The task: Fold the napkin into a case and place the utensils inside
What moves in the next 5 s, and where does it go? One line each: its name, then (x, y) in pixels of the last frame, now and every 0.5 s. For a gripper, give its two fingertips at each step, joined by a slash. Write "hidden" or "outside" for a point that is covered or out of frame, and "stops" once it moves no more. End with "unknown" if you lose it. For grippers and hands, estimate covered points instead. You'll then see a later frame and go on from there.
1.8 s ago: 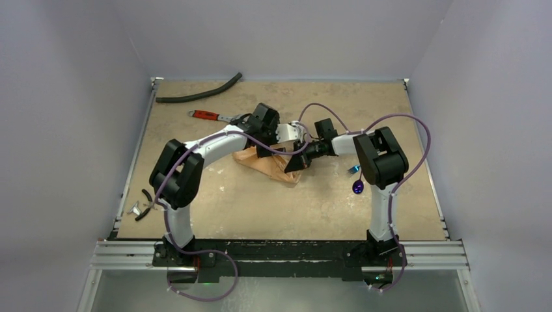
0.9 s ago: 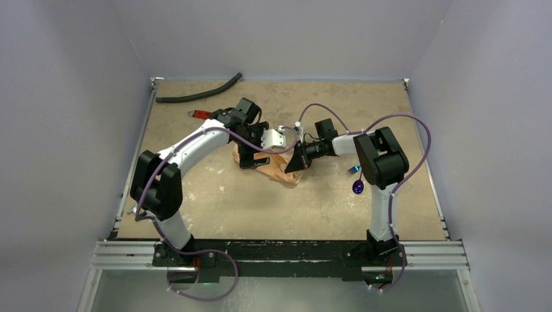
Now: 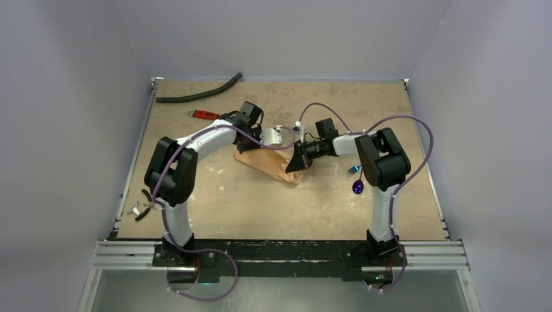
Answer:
left gripper: (244, 152)/(248, 150) (243, 152)/(247, 150) (242, 151)/(246, 149) (241, 151)/(245, 149) (244, 147)/(248, 146) (252, 146)/(262, 142) (262, 140)/(281, 132) (269, 149)/(289, 137) (272, 174)/(290, 160) (275, 196)/(289, 182) (269, 192)/(274, 188)
right gripper: (285, 171)/(288, 172) (284, 165)/(295, 165) (286, 156)/(297, 157) (288, 148)/(300, 150) (293, 142)/(300, 144) (299, 151)/(302, 153) (302, 158)/(304, 160) (297, 152)/(299, 155) (287, 145)/(290, 147) (279, 138)/(281, 141) (285, 144)/(288, 147)

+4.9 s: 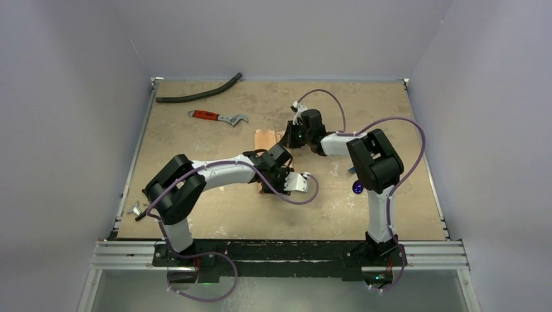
peach cloth napkin: (273, 160) (281, 160) (281, 163) (281, 164) (280, 164) (280, 164) (281, 164) (282, 164) (282, 166) stops
left gripper: (270, 191)/(275, 187) (265, 195)/(270, 190) (262, 208)/(284, 179) (273, 191)/(279, 157) (277, 186)/(278, 155) (275, 185)/(276, 168) (273, 185)/(275, 178) (273, 185)/(275, 177) (272, 186)/(276, 177) (271, 194)/(275, 187) (271, 196)/(275, 190)
right gripper: (280, 142)/(283, 145) (297, 149)/(300, 152) (303, 148)/(305, 151) (302, 145)/(304, 147) (298, 149)/(301, 151) (297, 155)/(300, 158) (298, 158)/(300, 161) (298, 159)/(301, 162) (299, 161)/(301, 163) (295, 163)/(297, 166) (286, 181)/(289, 183)

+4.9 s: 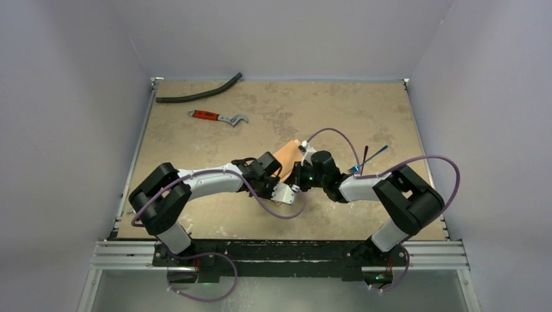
left gripper: (271, 196)/(274, 190) (275, 192)/(278, 186) (276, 190)/(279, 184) (270, 196)/(273, 190) (268, 196)/(271, 190) (265, 196)/(269, 190) (265, 198)/(271, 187) (268, 204)/(278, 177) (254, 192)/(272, 174) (251, 185)/(262, 178) (253, 182)/(258, 178)
right gripper: (285, 180)/(288, 183) (289, 183)/(292, 185) (289, 183)/(292, 186) (290, 176)/(293, 178) (290, 162)/(293, 165) (290, 148)/(293, 152) (294, 146)/(297, 150) (306, 166)/(309, 169) (293, 160)/(296, 163) (282, 167)/(284, 170) (283, 174)/(286, 177)

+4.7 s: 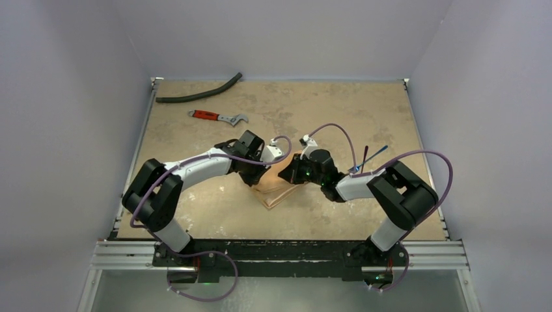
left gripper: (253, 184)/(258, 180) (253, 180)/(258, 177) (254, 177)/(258, 173) (256, 174)/(258, 163) (256, 188)/(260, 151) (244, 211)/(262, 178) (249, 202)/(263, 186) (254, 193)/(261, 187) (254, 190)/(260, 185) (259, 185)/(262, 180) (258, 185)/(262, 180)
right gripper: (278, 174)/(280, 177) (288, 173)/(290, 176) (297, 173)/(300, 176) (303, 170)/(306, 173) (285, 160)/(287, 163) (267, 162)/(270, 166) (268, 170)/(270, 172) (268, 171)/(271, 174) (268, 172)/(271, 174) (267, 173)/(272, 179) (271, 170)/(276, 190)

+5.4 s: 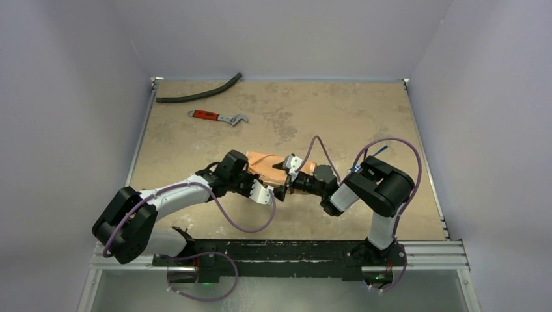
left gripper: (258, 185)/(261, 180) (254, 185)/(258, 180) (253, 184)/(256, 179) (254, 182)/(257, 177) (254, 181)/(258, 176) (254, 180)/(258, 175) (254, 179)/(258, 175) (254, 189)/(260, 170) (250, 199)/(258, 162) (250, 193)/(255, 157) (255, 192)/(260, 163)
right gripper: (273, 166)/(279, 199) (273, 171)/(274, 201) (274, 175)/(272, 205) (275, 177)/(276, 210) (271, 175)/(277, 207) (265, 173)/(274, 201) (263, 174)/(272, 194) (265, 176)/(270, 187) (265, 179)/(268, 185) stops

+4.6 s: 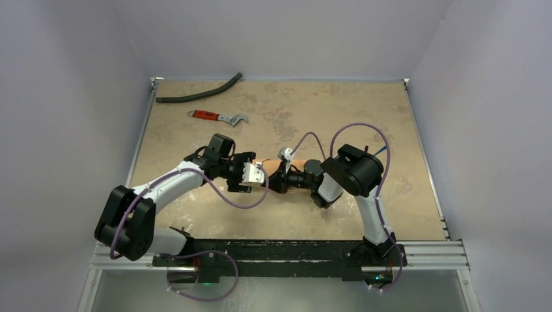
left gripper: (251, 190)/(255, 155) (256, 193)/(262, 166) (256, 183)/(258, 173) (256, 181)/(258, 172) (255, 180)/(256, 167) (252, 176)/(257, 167) (252, 174)/(256, 167) (252, 173)/(256, 167) (253, 172)/(255, 167) (250, 173)/(254, 168) (249, 174)/(252, 169)

